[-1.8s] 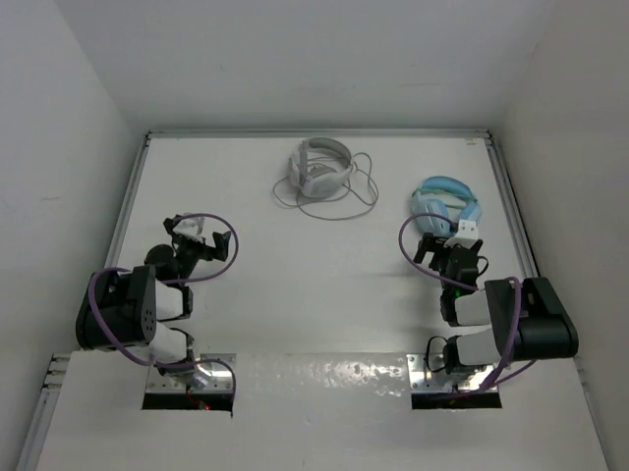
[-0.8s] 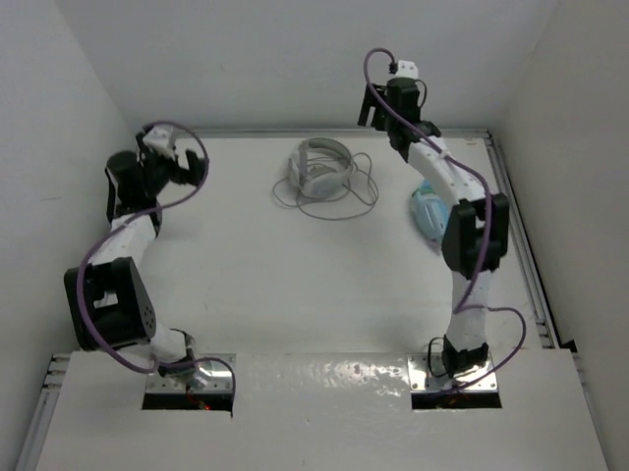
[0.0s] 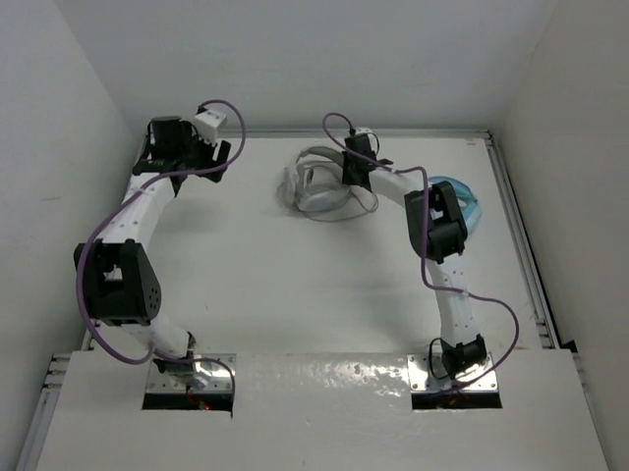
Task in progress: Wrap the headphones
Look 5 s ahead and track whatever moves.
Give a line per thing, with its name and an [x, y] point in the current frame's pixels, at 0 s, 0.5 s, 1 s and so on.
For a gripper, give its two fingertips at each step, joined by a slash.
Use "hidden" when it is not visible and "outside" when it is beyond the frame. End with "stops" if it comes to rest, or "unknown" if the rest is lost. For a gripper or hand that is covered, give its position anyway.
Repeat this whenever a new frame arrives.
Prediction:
white wired headphones: [314, 181] [301, 197] [287, 213] [274, 226] [250, 168] [237, 130] [235, 134] [238, 157] [236, 120] [234, 100] [237, 125]
robot's left gripper: [204, 154]/[225, 165] [248, 161]/[265, 181] [248, 188]/[254, 195] [248, 195]/[252, 198] [200, 165]/[205, 164] [193, 122]/[197, 121] [192, 122]/[197, 121] [198, 161]/[202, 160] [191, 109]/[195, 108] [189, 96]/[193, 96] [192, 106]/[196, 106]
robot's right gripper: [348, 176]/[350, 176] [301, 182]/[302, 180] [290, 189]/[291, 188] [273, 192]/[294, 169] [325, 161]/[339, 146] [298, 232]/[309, 202] [297, 225]/[297, 225] [293, 237]/[293, 237] [286, 250]/[294, 219] [280, 219]/[291, 199] [300, 236]/[300, 236]

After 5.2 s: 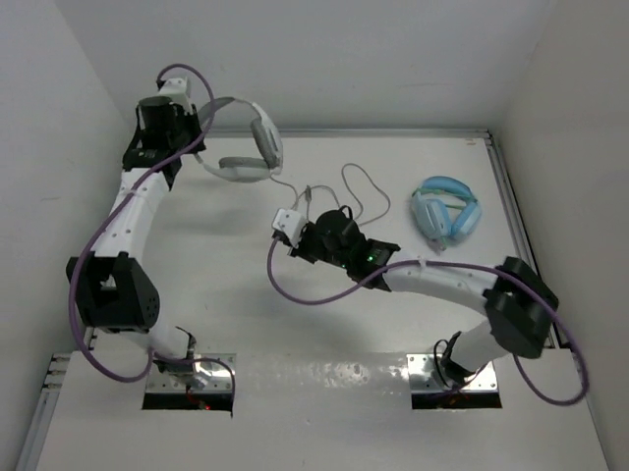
white wired headphones: [239, 140] [271, 195] [281, 221] [298, 219] [289, 188] [277, 120] [265, 97] [222, 96] [233, 121] [283, 180] [276, 185]
robot's left gripper: [198, 133]/[202, 133] [242, 166]/[245, 168] [259, 183]/[262, 186] [276, 181]/[279, 184] [265, 171]/[268, 172] [240, 94]/[243, 95] [228, 90]/[231, 89] [198, 117]/[200, 114] [203, 131]/[205, 129] [247, 174]/[250, 174] [235, 165]/[239, 166]
robot's right gripper: [288, 237]/[288, 237] [313, 197]/[313, 197] [362, 165]/[362, 165] [366, 159]/[366, 159] [343, 183]/[359, 172] [312, 209]/[330, 199] [306, 206]/[306, 206] [248, 250]/[248, 250] [221, 261]/[221, 261] [223, 250]/[223, 250] [313, 208]/[313, 208]

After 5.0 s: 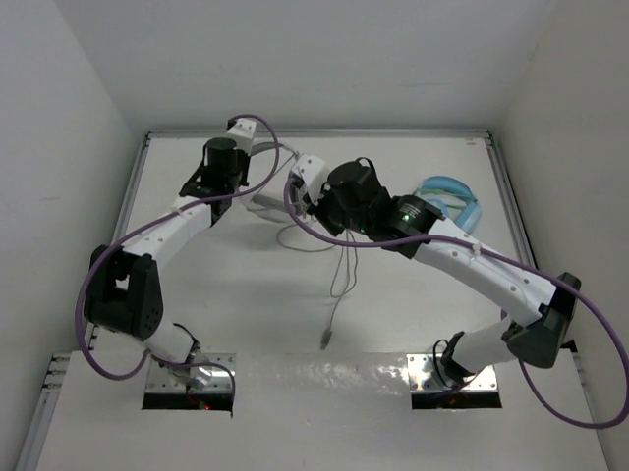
white wired headphones: [276, 185] [291, 206] [298, 219] [287, 202] [276, 158] [272, 118] [271, 111] [269, 105] [258, 86] [259, 86] [257, 91]
robot's left gripper: [234, 162]/[237, 163] [259, 170]/[262, 172] [274, 189]/[277, 191] [264, 184]/[266, 185] [249, 150]/[251, 150] [239, 101]/[242, 102] [237, 102]/[240, 102] [235, 98]/[238, 98] [220, 81]/[223, 81] [220, 82]/[223, 81] [226, 91]/[229, 90]
robot's right gripper: [317, 209]/[317, 209] [367, 177]/[367, 177] [364, 179]/[364, 179] [345, 209]/[363, 197] [337, 223]/[356, 209] [324, 224]/[339, 213] [299, 230]/[315, 217] [308, 221]/[308, 221] [336, 260]/[360, 249] [316, 189]/[343, 173] [299, 189]/[299, 189]

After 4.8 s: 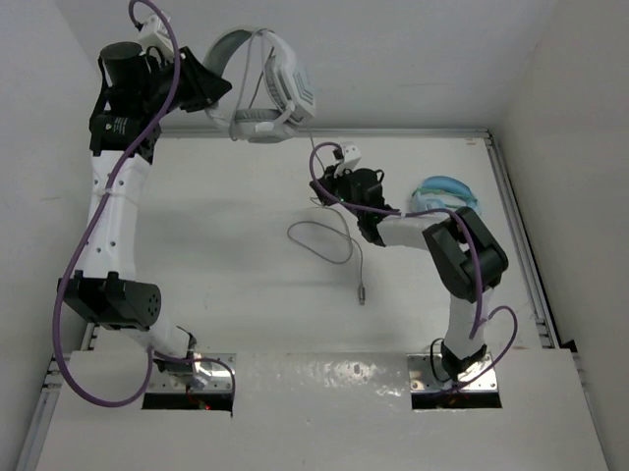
white wired headphones: [259, 86] [252, 100] [266, 164] [279, 197] [295, 203] [305, 214] [301, 214] [304, 170] [285, 110] [263, 79] [262, 139]
robot's left gripper: [223, 84]/[226, 84] [220, 109]/[223, 108] [234, 172]/[237, 172] [231, 160]/[233, 161] [256, 156]/[258, 158] [277, 172]/[279, 174] [278, 185]/[280, 187] [276, 123]/[279, 125] [249, 78]/[252, 79] [223, 70]/[225, 70] [226, 144]/[228, 143]
robot's right gripper: [313, 181]/[313, 181] [231, 237]/[231, 237] [224, 255]/[224, 255] [297, 225]/[297, 225] [339, 211]/[339, 211] [350, 183]/[350, 183] [360, 173]/[374, 164] [328, 196]/[342, 188] [301, 217]/[309, 212] [283, 229]/[283, 229] [233, 288]/[233, 288]

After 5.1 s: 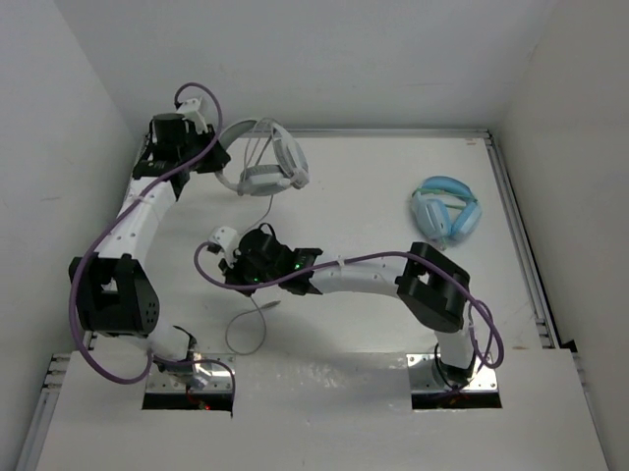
white wired headphones: [262, 158] [256, 139] [249, 116] [249, 115] [263, 153] [286, 215] [292, 215] [297, 214] [307, 179] [306, 155] [283, 133]
robot's left gripper: [224, 156]/[226, 156] [218, 139]/[221, 139] [224, 117]/[226, 117] [215, 101]/[216, 101] [253, 157]/[255, 158] [256, 181]/[258, 182] [265, 173]/[266, 175] [276, 178]/[278, 180] [283, 124]/[285, 126] [285, 124]/[288, 125] [259, 99]/[260, 99]
robot's right gripper: [226, 283]/[226, 283] [250, 285]/[250, 285] [306, 225]/[306, 225] [243, 241]/[243, 241] [216, 270]/[216, 270] [301, 192]/[301, 192] [373, 191]/[373, 191] [354, 186]/[360, 184] [327, 216]/[342, 212] [304, 224]/[312, 222] [279, 227]/[279, 227]

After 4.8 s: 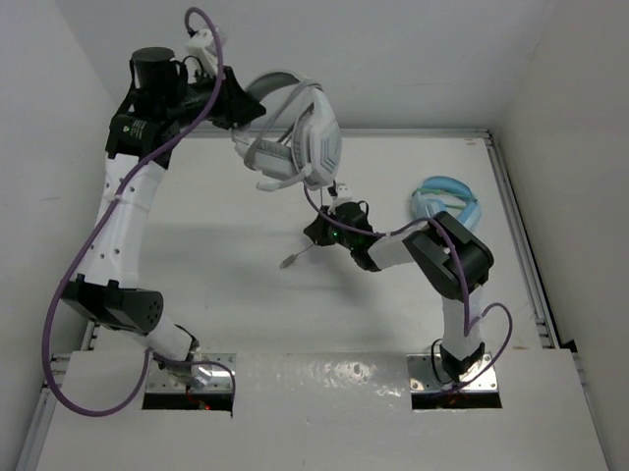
white wired headphones: [287, 131] [276, 137] [281, 180] [291, 216] [299, 219] [306, 228] [309, 227] [307, 221] [306, 212] [303, 209] [298, 207]
robot's left gripper: [261, 107]/[263, 108] [253, 107]/[254, 107] [263, 189]/[265, 190] [260, 180]/[262, 181] [269, 174]/[271, 175] [277, 189]/[279, 191] [292, 188]/[293, 190] [285, 186]/[287, 187] [285, 174]/[288, 175] [274, 177]/[276, 178] [268, 177]/[270, 178]
robot's right gripper: [306, 229]/[306, 229] [246, 259]/[246, 259] [261, 282]/[261, 282] [293, 276]/[293, 276] [332, 262]/[332, 262] [368, 211]/[368, 211] [385, 194]/[385, 194] [358, 211]/[362, 209] [337, 230]/[360, 214] [354, 265]/[372, 239] [339, 203]/[361, 192]

